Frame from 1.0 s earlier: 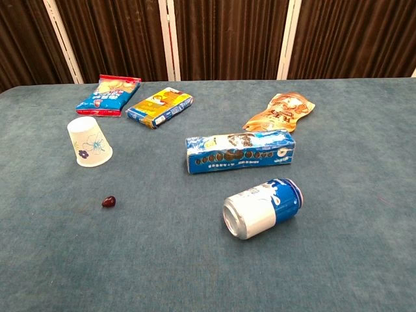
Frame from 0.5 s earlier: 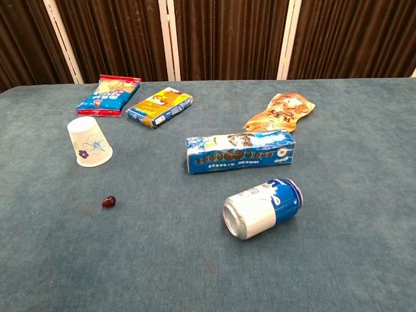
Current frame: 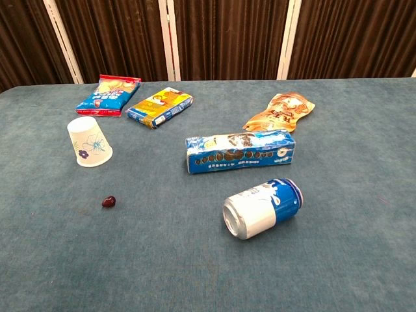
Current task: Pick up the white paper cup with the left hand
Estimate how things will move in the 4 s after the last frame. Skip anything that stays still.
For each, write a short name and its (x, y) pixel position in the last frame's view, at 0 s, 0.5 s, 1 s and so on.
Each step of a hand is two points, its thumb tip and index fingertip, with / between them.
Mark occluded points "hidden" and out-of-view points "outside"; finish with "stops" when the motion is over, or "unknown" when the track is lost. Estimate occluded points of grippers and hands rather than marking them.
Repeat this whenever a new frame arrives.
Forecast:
white paper cup with flowers: (90, 142) (90, 142) (90, 142) (90, 142) (94, 141) (86, 159) (88, 187) (96, 194) (96, 194)
left robot hand: outside outside (55, 136)/(69, 92) (78, 144)/(86, 116) (84, 139)/(89, 115) (69, 157)/(81, 128) (70, 187)/(86, 157) (75, 203)/(107, 136) (3, 168)/(31, 80)

